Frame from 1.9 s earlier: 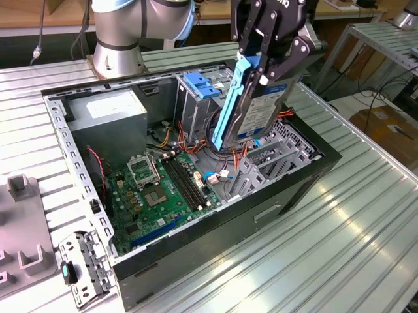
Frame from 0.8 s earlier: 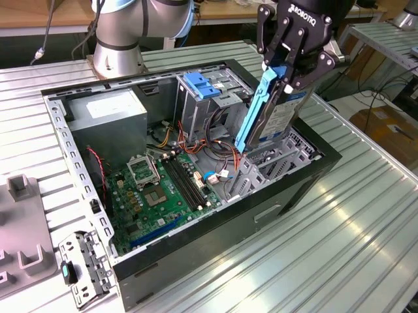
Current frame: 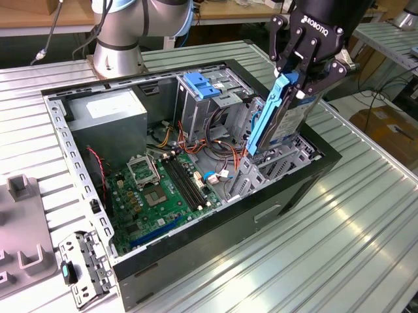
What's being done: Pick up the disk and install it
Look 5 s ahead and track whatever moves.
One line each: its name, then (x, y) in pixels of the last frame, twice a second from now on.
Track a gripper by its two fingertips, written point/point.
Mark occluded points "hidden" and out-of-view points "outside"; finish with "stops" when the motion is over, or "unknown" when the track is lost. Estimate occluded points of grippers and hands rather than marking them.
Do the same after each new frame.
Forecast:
hard disk in blue caddy: (289, 109) (289, 110) (288, 111) (288, 112) (288, 113) (287, 115) (286, 117) (282, 125) (276, 137) (271, 149) (265, 161)
gripper: (279, 94)/(290, 105) (279, 95)/(290, 106) (278, 96)/(290, 107) (279, 97)/(290, 108) (280, 99)/(291, 111) (279, 101)/(290, 113) (277, 103)/(289, 115) (277, 105)/(288, 117) (277, 105)/(288, 117) (277, 105)/(288, 117) (274, 103)/(291, 120)

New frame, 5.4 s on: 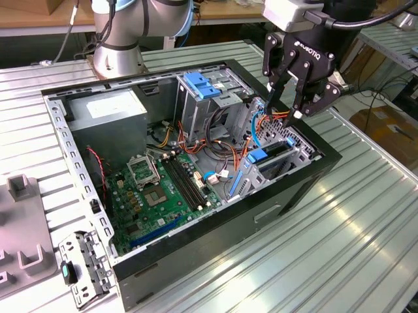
gripper: (272, 107)/(289, 124) (271, 113)/(284, 127) (272, 122)/(278, 128) (273, 129)/(274, 129) (274, 133)/(274, 133) (274, 135)/(274, 136) (274, 136)/(274, 136) (273, 136)/(274, 136) (276, 135)/(276, 135) (284, 132)/(284, 132) (285, 131)/(285, 131)

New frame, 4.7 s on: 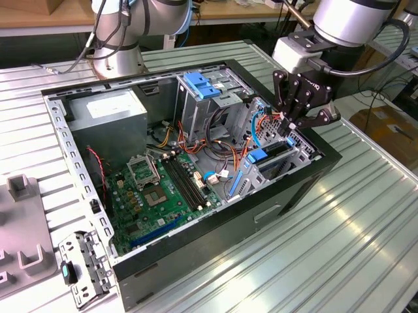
gripper: (285, 131)/(285, 132) (285, 131)/(285, 131) (285, 129)/(285, 129) (284, 126)/(284, 126) (284, 123)/(284, 124) (290, 121)/(290, 121) (297, 117)/(297, 118) (300, 116)/(300, 116) (300, 115)/(300, 116) (296, 110)/(296, 111) (295, 110)/(296, 111)

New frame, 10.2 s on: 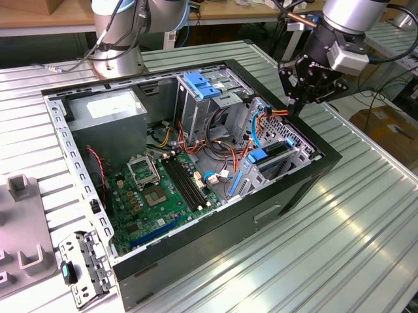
black power cable connector: (291, 113) (289, 114) (288, 115) (286, 116) (285, 116) (285, 116) (285, 116) stops
gripper: (292, 111)/(295, 112) (289, 112)/(292, 113) (288, 112)/(291, 113) (286, 113)/(290, 114) (286, 113)/(290, 114) (287, 114)/(290, 115) (287, 114)/(290, 115) (285, 115)/(289, 116) stops

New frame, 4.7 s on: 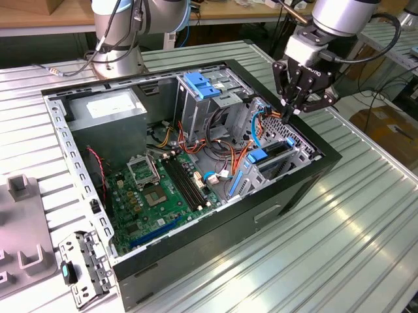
black power cable connector: (283, 117) (282, 118) (281, 118) (281, 119) (280, 119) (280, 120) (280, 121) (278, 123) (277, 125) stops
gripper: (286, 116)/(289, 118) (285, 116)/(288, 118) (285, 117)/(287, 119) (284, 118)/(287, 120) (284, 118)/(286, 120) (284, 118)/(286, 121) (284, 120)/(286, 123) (282, 122)/(285, 124) (280, 124)/(283, 126) (281, 126)/(284, 128) (281, 127)/(284, 129)

